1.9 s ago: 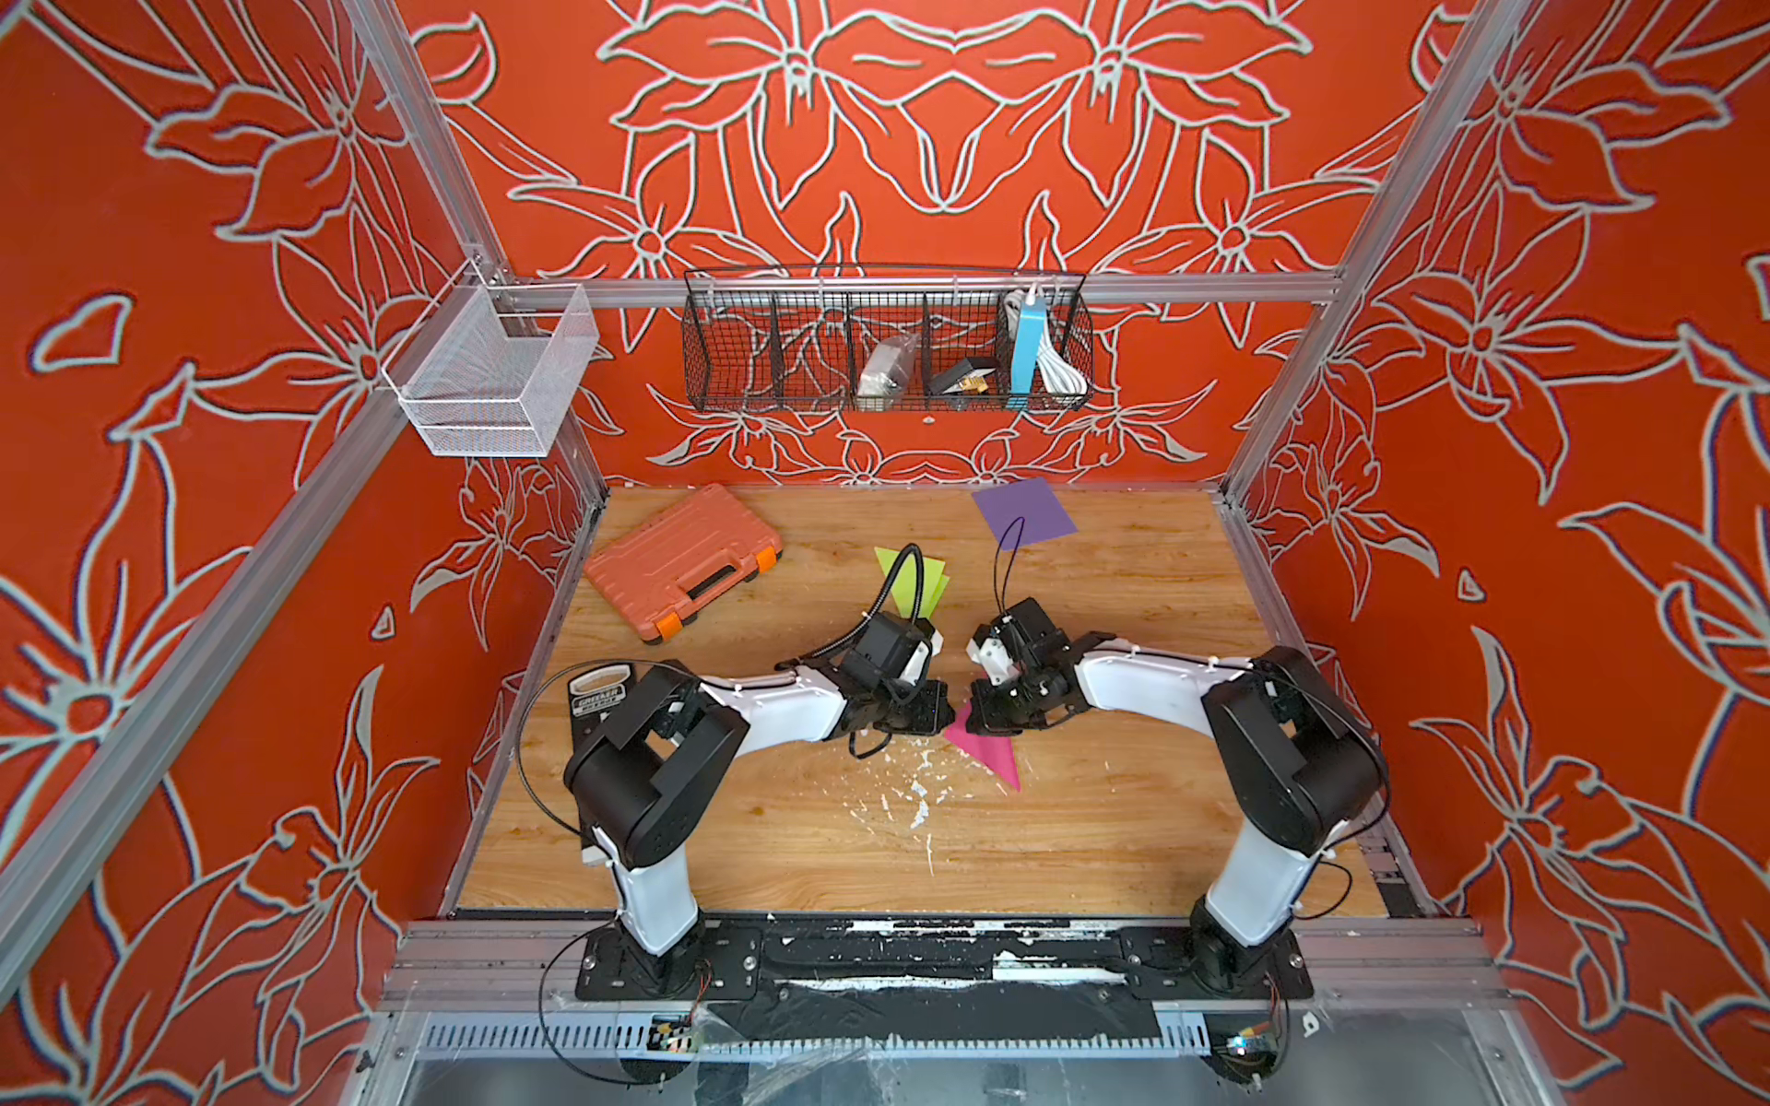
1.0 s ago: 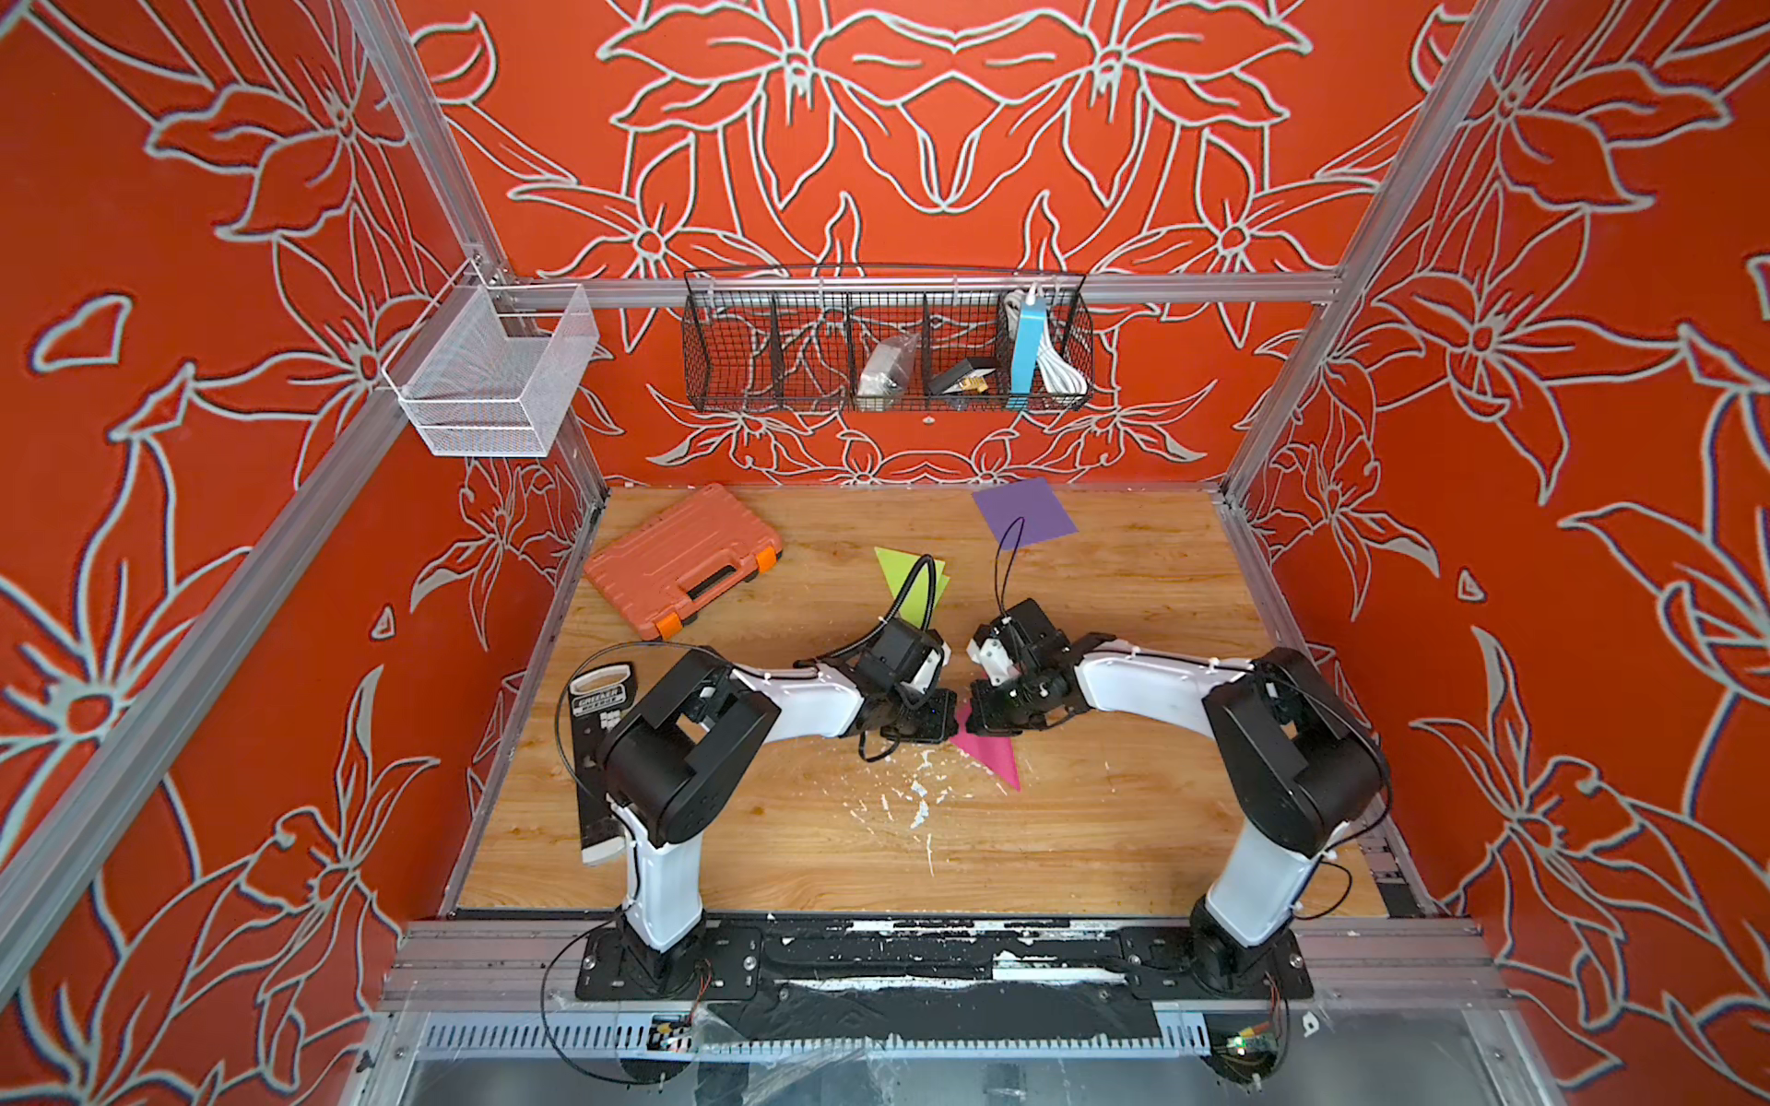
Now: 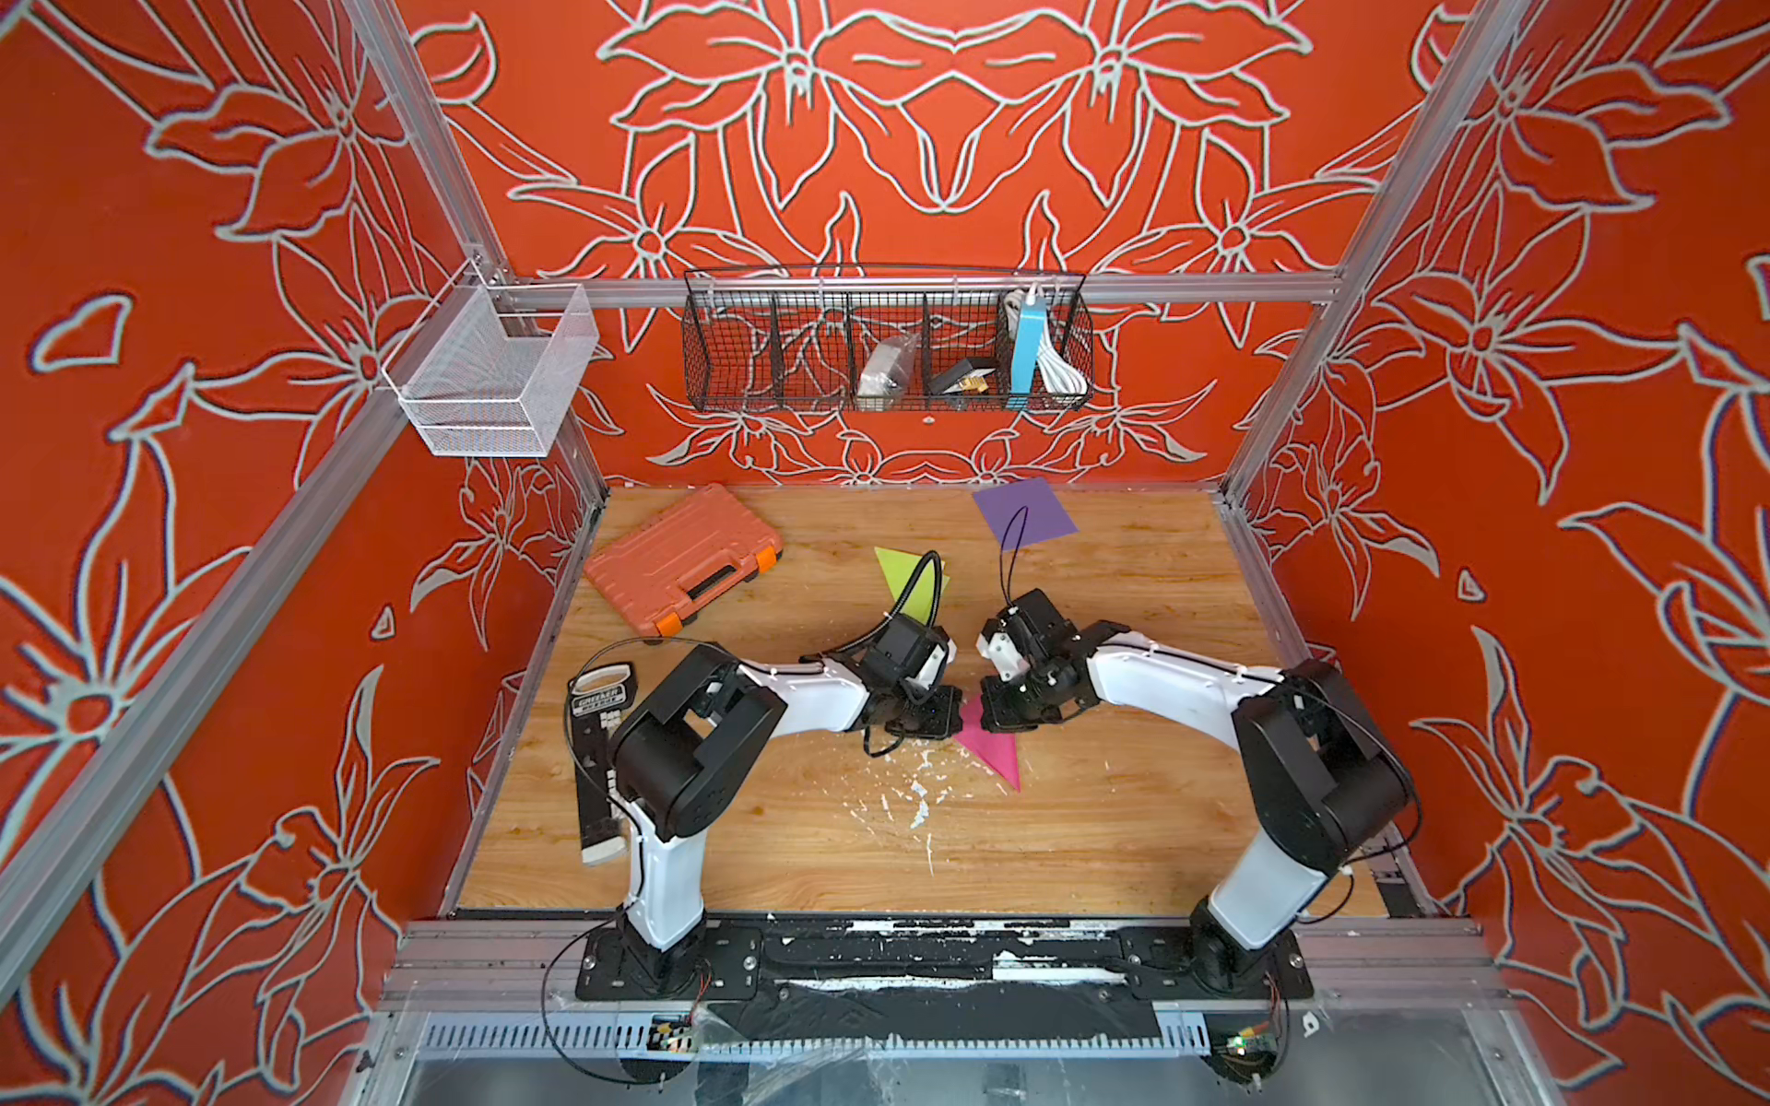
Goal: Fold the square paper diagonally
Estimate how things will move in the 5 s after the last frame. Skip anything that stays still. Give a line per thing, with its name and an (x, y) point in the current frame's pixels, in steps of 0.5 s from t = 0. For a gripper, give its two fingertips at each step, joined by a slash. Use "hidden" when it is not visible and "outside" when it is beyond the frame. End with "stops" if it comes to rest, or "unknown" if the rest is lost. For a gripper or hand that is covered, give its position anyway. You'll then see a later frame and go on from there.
robot's right gripper: (983, 724)/(984, 724) (991, 721)/(992, 721) (1002, 716)/(1002, 716) (1012, 710)/(1012, 710) (1020, 704)/(1020, 704) (1017, 690)/(1017, 690) (1005, 715)/(1005, 715) (1004, 706)/(1004, 706) (1010, 688)/(1010, 688) (1015, 670)/(1015, 670) (1027, 636)/(1027, 636)

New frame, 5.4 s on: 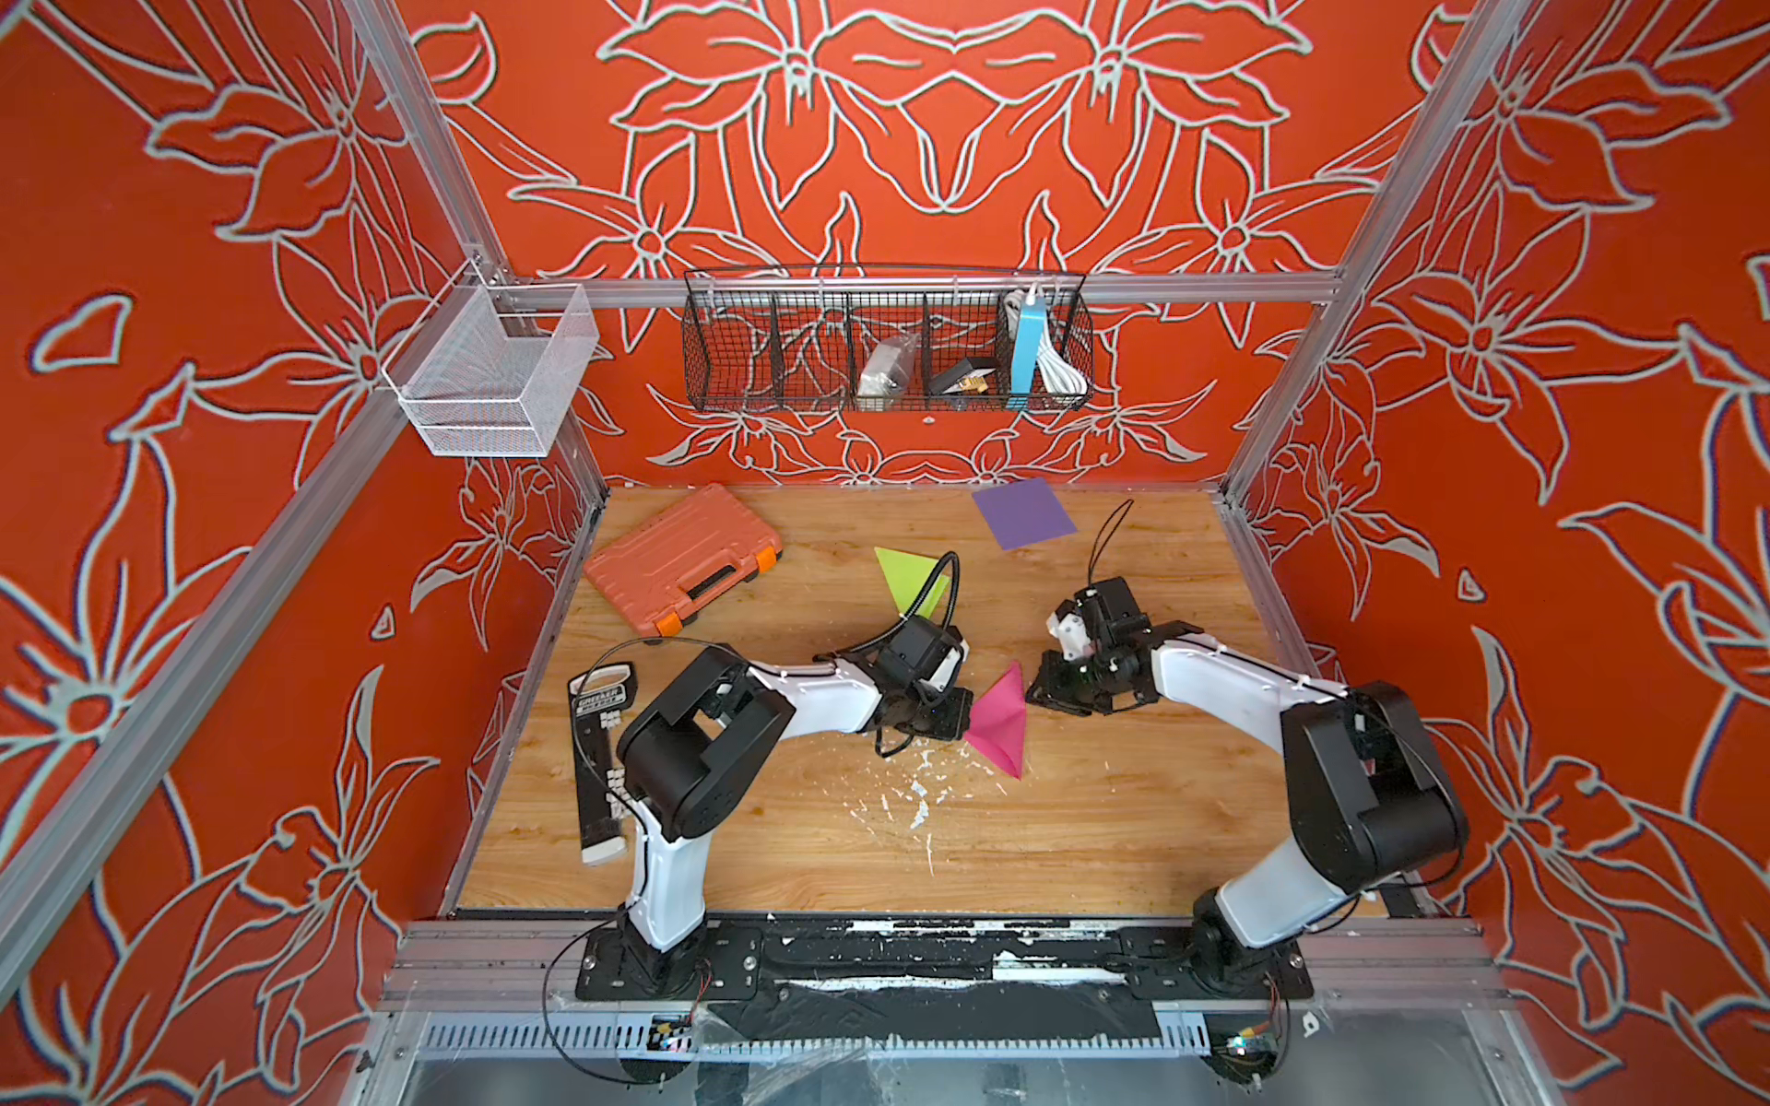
robot's left gripper: (969, 726)/(969, 726) (981, 739)/(981, 739) (989, 748)/(989, 748) (1010, 756)/(1012, 757) (981, 715)/(981, 715) stops
robot's right gripper: (1027, 697)/(1037, 699) (1026, 710)/(1026, 710) (1026, 714)/(1026, 714) (1008, 704)/(1008, 704) (1006, 706)/(1006, 706) (1005, 707)/(1005, 707) (1004, 704)/(1004, 704) (1008, 694)/(1008, 694) (1010, 734)/(1010, 734) (1024, 746)/(1024, 746) (1025, 740)/(1025, 740)

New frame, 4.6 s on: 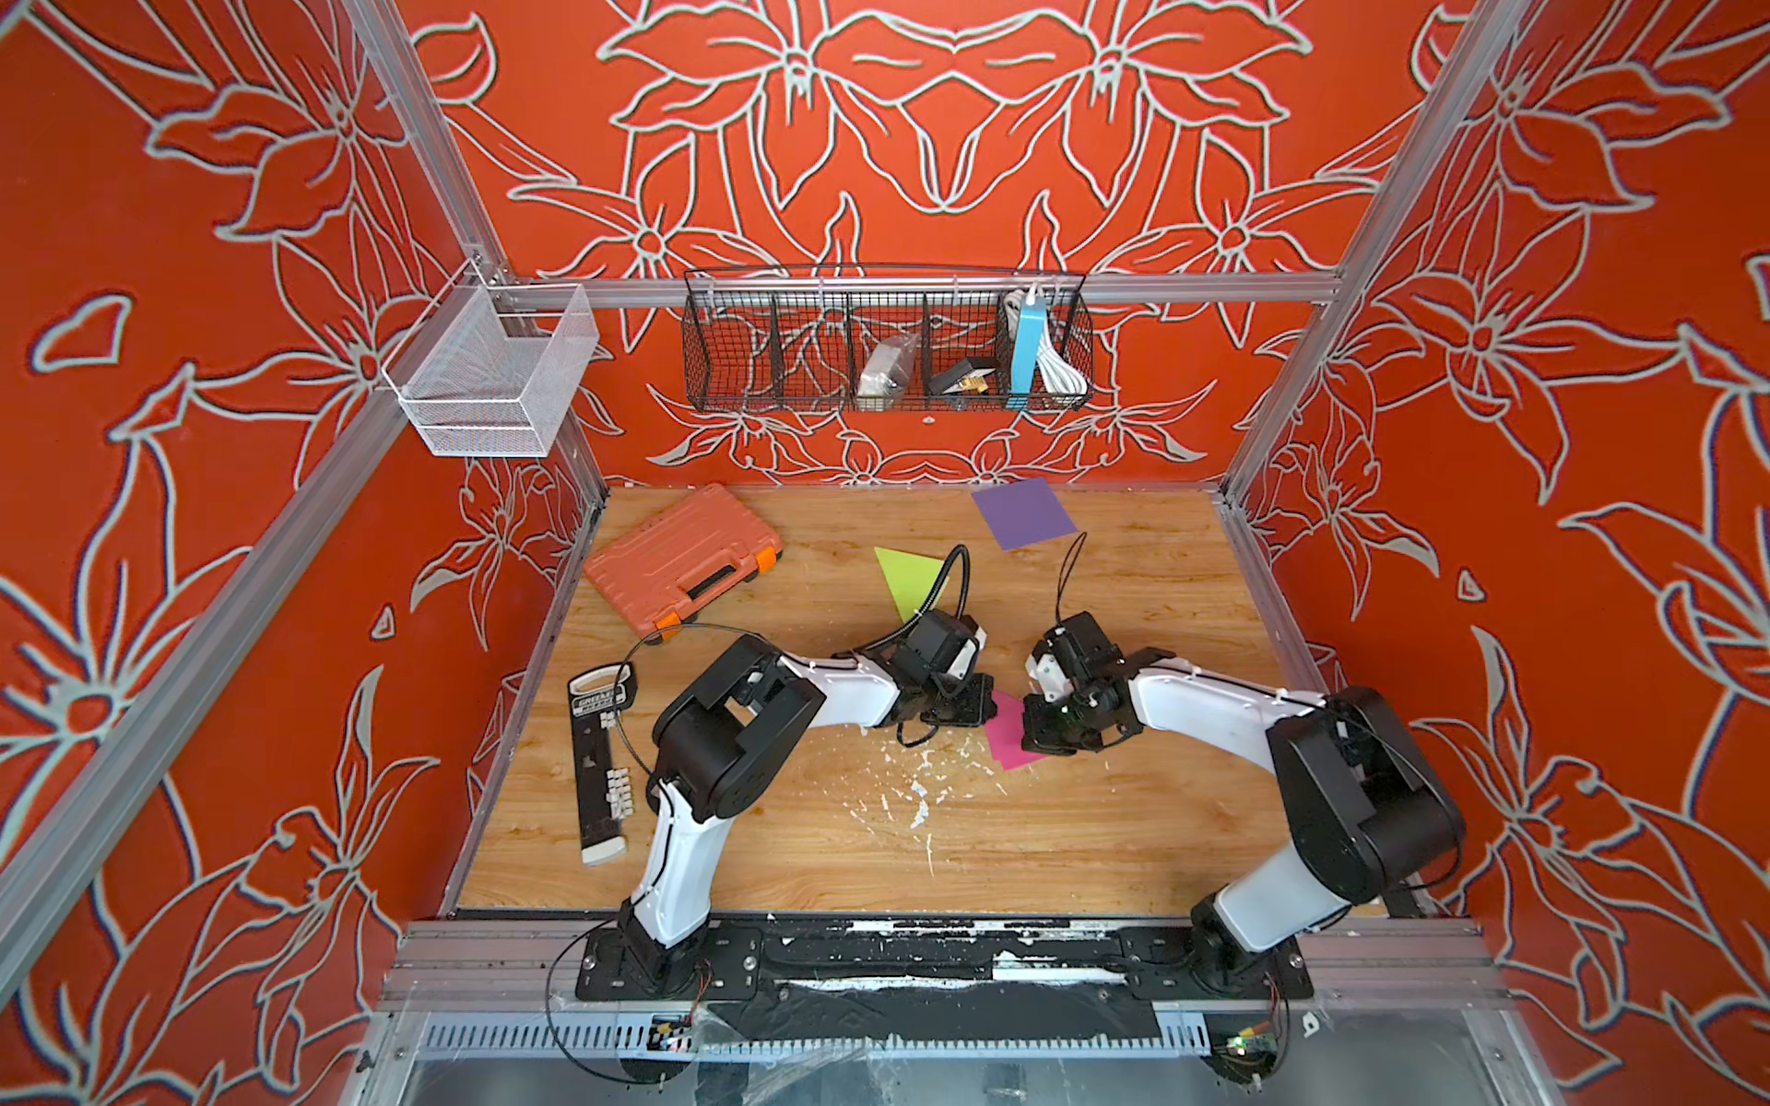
robot's right gripper: (1026, 744)/(1026, 744) (1026, 738)/(1026, 738) (1030, 728)/(1030, 728) (1009, 709)/(1009, 709) (1002, 702)/(1002, 702) (997, 696)/(997, 696) stops

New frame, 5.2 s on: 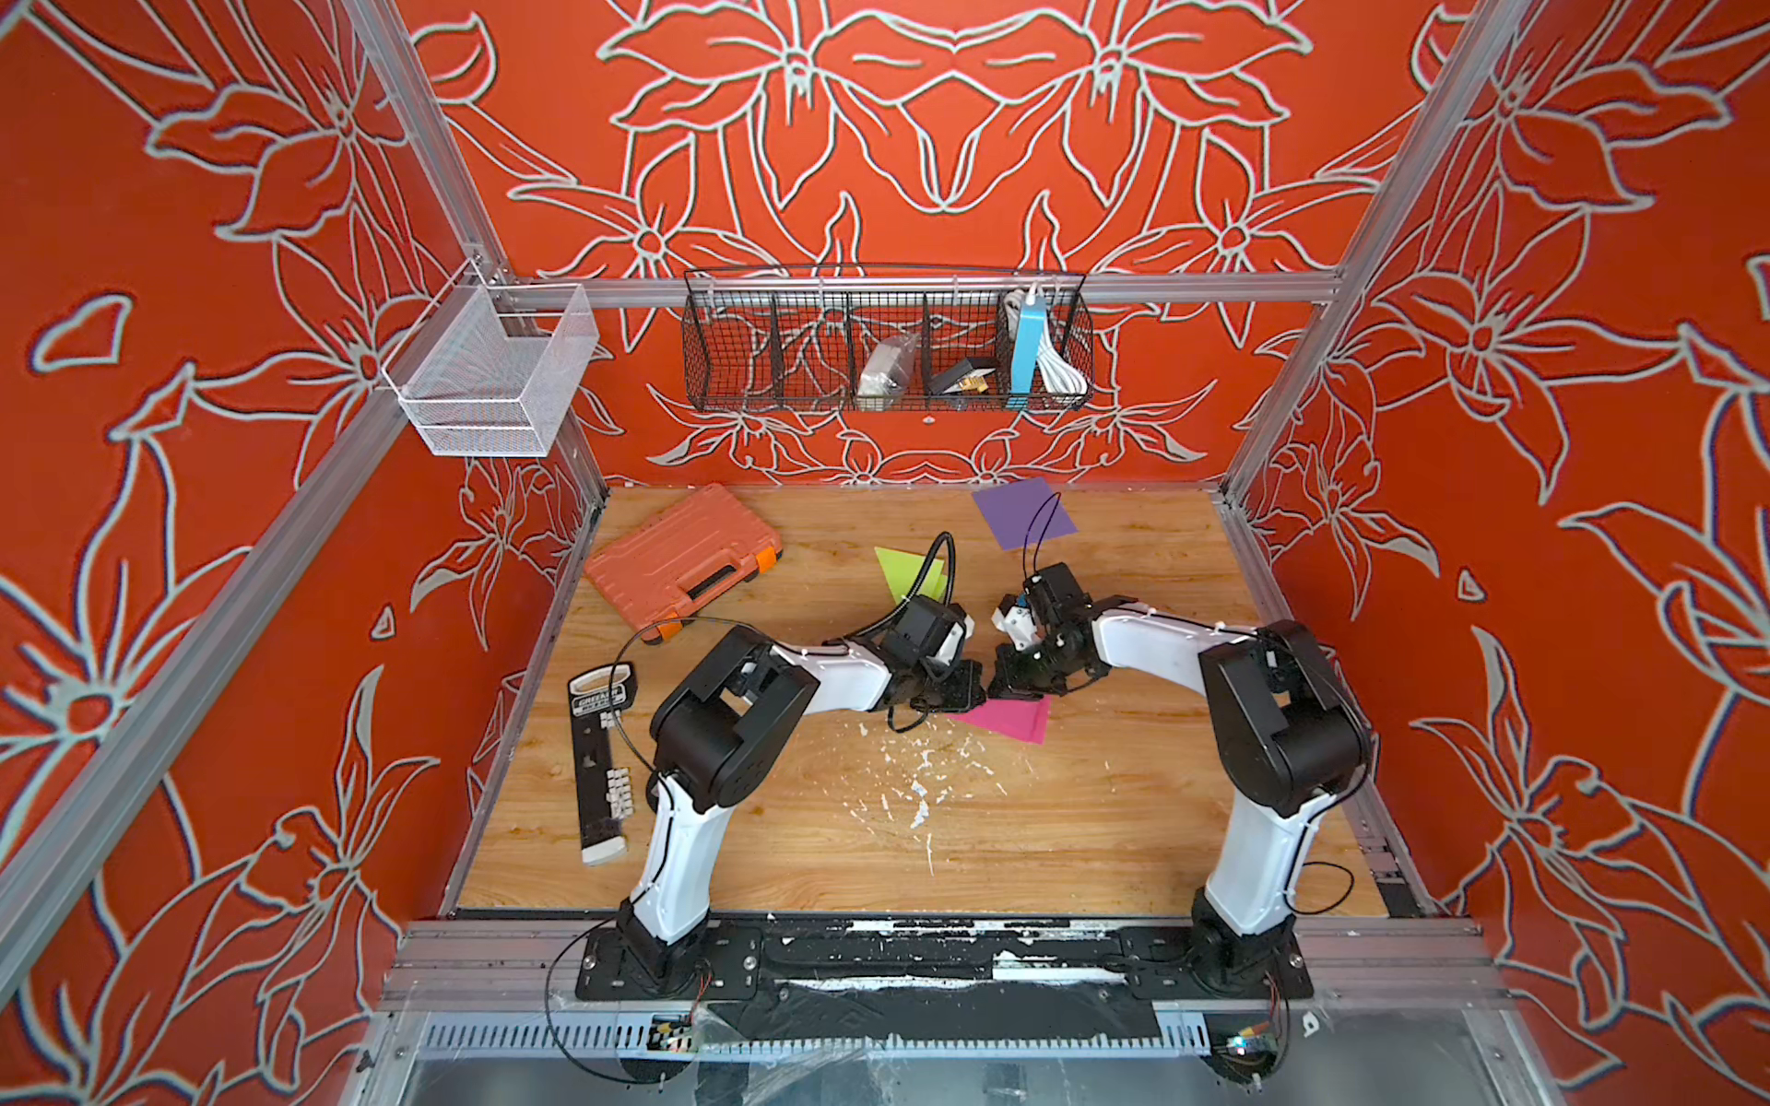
robot's right gripper: (990, 693)/(990, 693) (1000, 688)/(1000, 688) (1011, 681)/(1011, 681) (1022, 670)/(1022, 670) (1036, 655)/(1036, 655) (1025, 652)/(1025, 652) (1033, 676)/(1033, 676) (1026, 679)/(1026, 679) (1025, 680)/(1025, 680) (1031, 673)/(1031, 673) (1041, 668)/(1041, 668)

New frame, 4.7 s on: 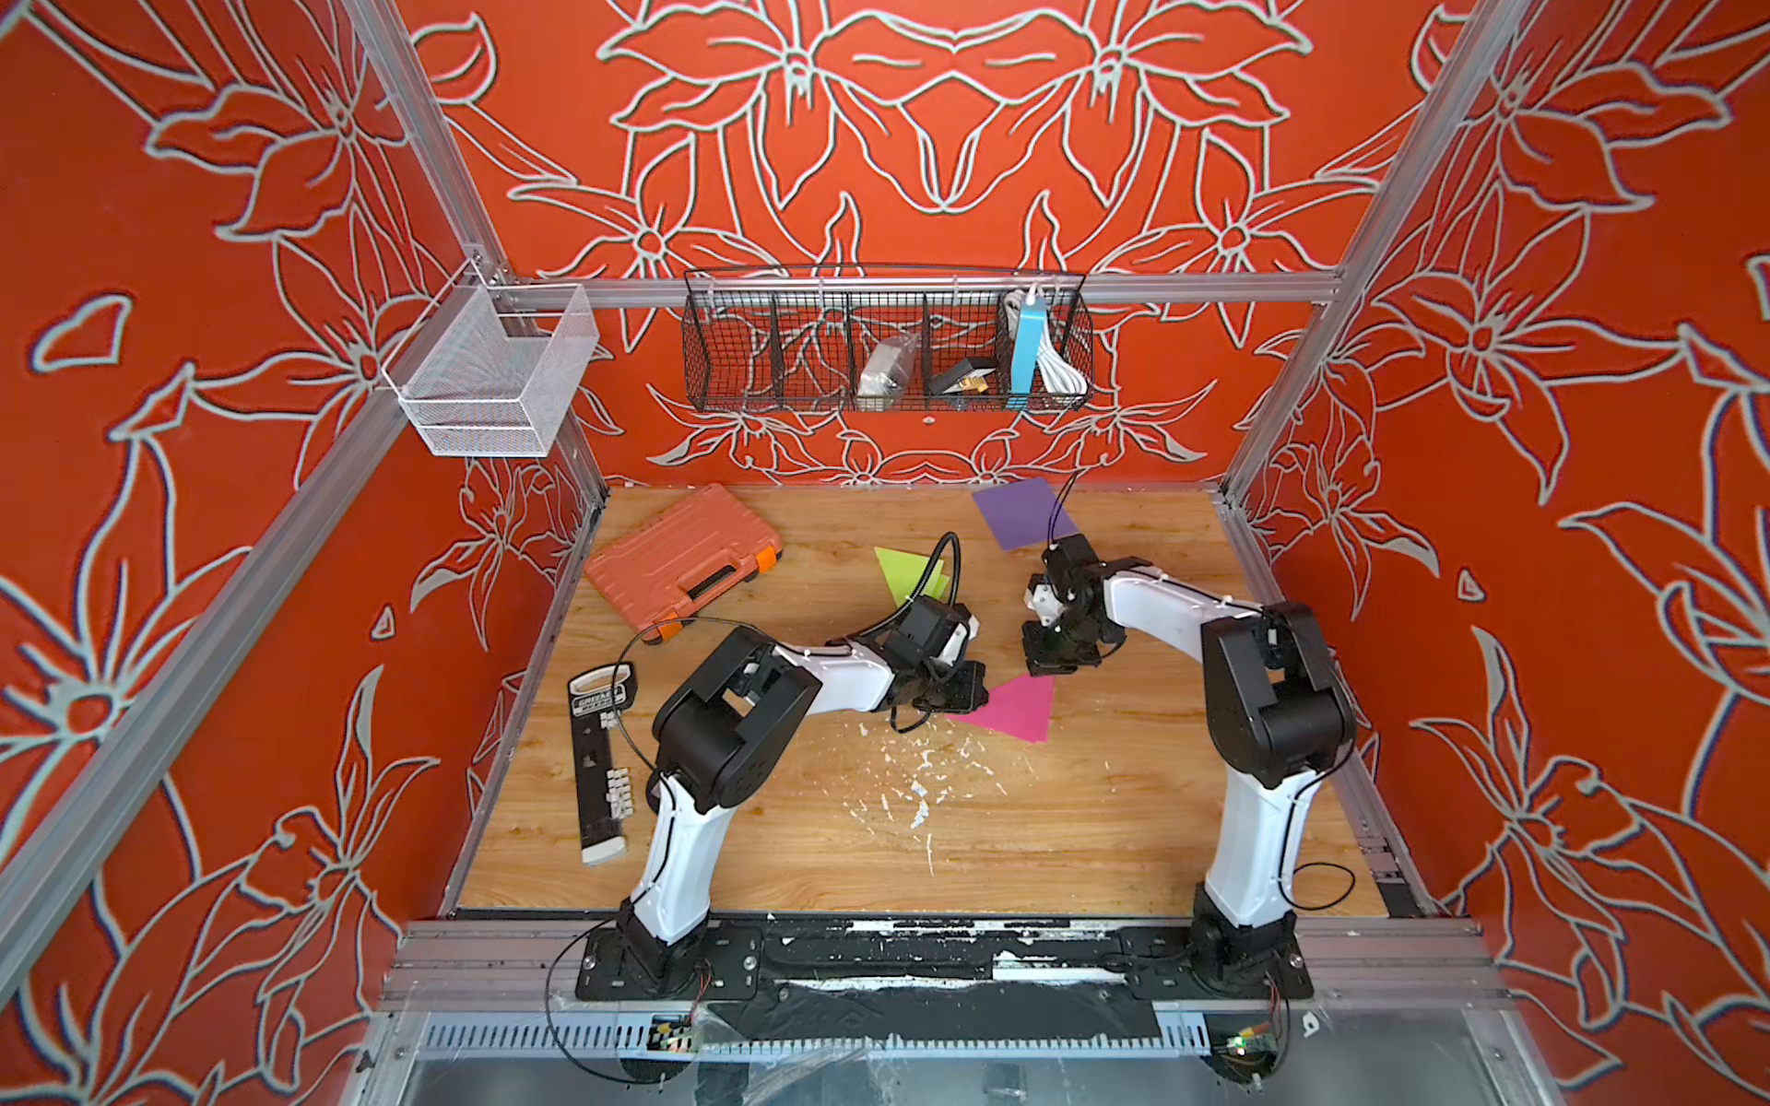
pink paper: (1015, 708) (1015, 708) (1015, 708) (1015, 708) (1017, 706) (983, 687) (935, 663) (921, 659) stops
purple square paper: (1023, 512) (1023, 512) (1023, 512) (1023, 512) (1023, 512) (1023, 512) (1023, 512) (1023, 512) (1023, 512) (1027, 522) (1040, 561)
robot's left gripper: (987, 700)/(987, 700) (987, 700)/(987, 700) (987, 700)/(987, 700) (987, 700)/(987, 700) (987, 700)/(987, 700) (978, 698)/(978, 698) (899, 657)/(899, 657) (880, 632)/(895, 629) (879, 630)/(891, 627) (885, 631)/(896, 628) (892, 645)/(904, 643)
robot's right gripper: (1035, 672)/(1035, 672) (1043, 665)/(1043, 665) (1043, 665)/(1043, 665) (1053, 662)/(1053, 662) (1063, 659)/(1063, 659) (1072, 633)/(1072, 633) (1060, 571)/(1072, 574) (1020, 518)/(1047, 532) (1016, 504)/(1016, 504) (1017, 518)/(1017, 518) (1037, 572)/(1037, 572)

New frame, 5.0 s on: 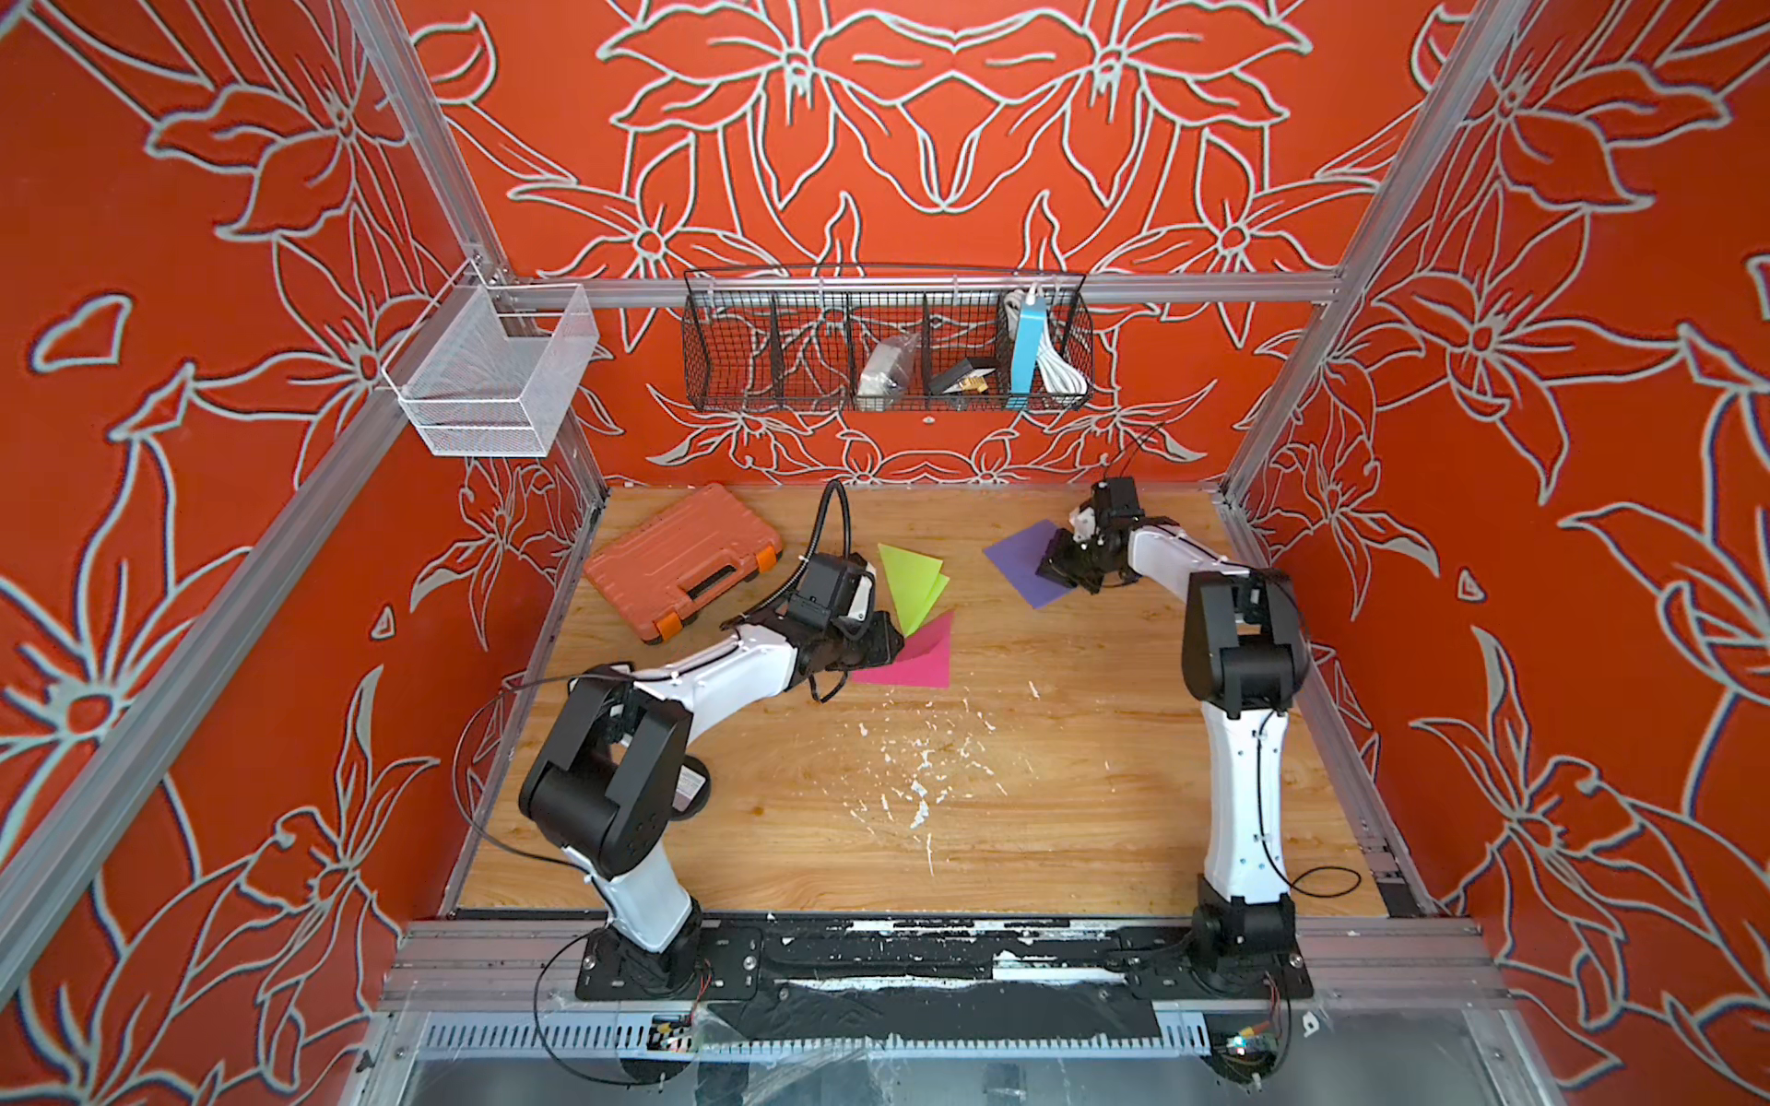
purple square paper: (1040, 561) (1052, 621) (1063, 680) (1070, 716) (1070, 716) (1068, 714) (1063, 710) stops
robot's left gripper: (892, 645)/(904, 643) (930, 650)/(944, 650) (980, 675)/(994, 676) (1040, 706)/(1054, 708) (1050, 728)/(1062, 730) (1043, 726)/(1046, 727) (1036, 726)/(1039, 727) stops
robot's right gripper: (1037, 572)/(1037, 572) (1062, 666)/(1062, 666) (1067, 708)/(1088, 714) (1112, 676)/(1159, 701) (1110, 691)/(1152, 713) (1112, 696)/(1150, 716) (1101, 696)/(1134, 716) (1068, 678)/(1098, 706) (1046, 680)/(1076, 713) (1059, 675)/(1095, 704) (1060, 668)/(1089, 695)

